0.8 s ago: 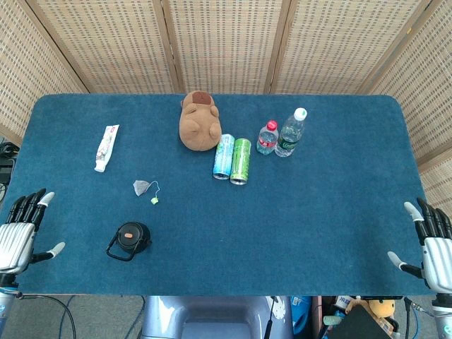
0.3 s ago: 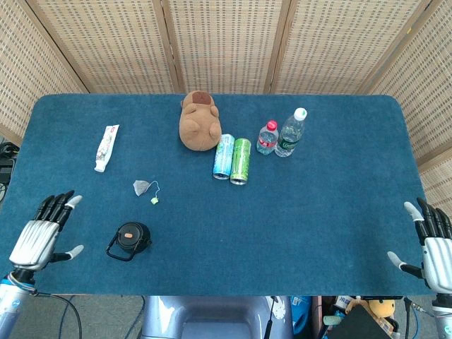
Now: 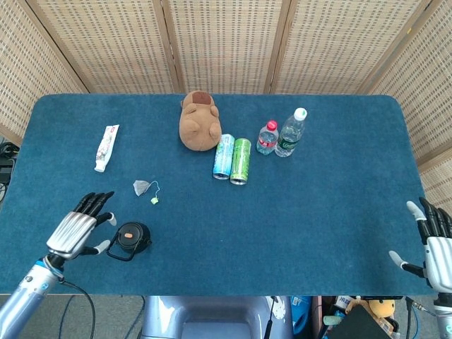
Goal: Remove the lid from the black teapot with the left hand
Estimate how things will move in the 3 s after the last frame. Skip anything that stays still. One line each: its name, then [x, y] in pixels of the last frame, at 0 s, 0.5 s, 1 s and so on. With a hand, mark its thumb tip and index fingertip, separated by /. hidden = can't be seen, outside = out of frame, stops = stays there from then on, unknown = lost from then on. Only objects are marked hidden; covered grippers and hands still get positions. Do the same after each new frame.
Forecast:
black teapot lid: [129, 234] [129, 234] [129, 234] [129, 234] [128, 235] [121, 223] [105, 216]
left hand: [108, 242]/[114, 223] [122, 239]/[128, 227] [123, 240]/[128, 229] [125, 241]/[130, 231] [126, 240]/[129, 233] [119, 228]/[122, 221] [103, 221]/[105, 214]

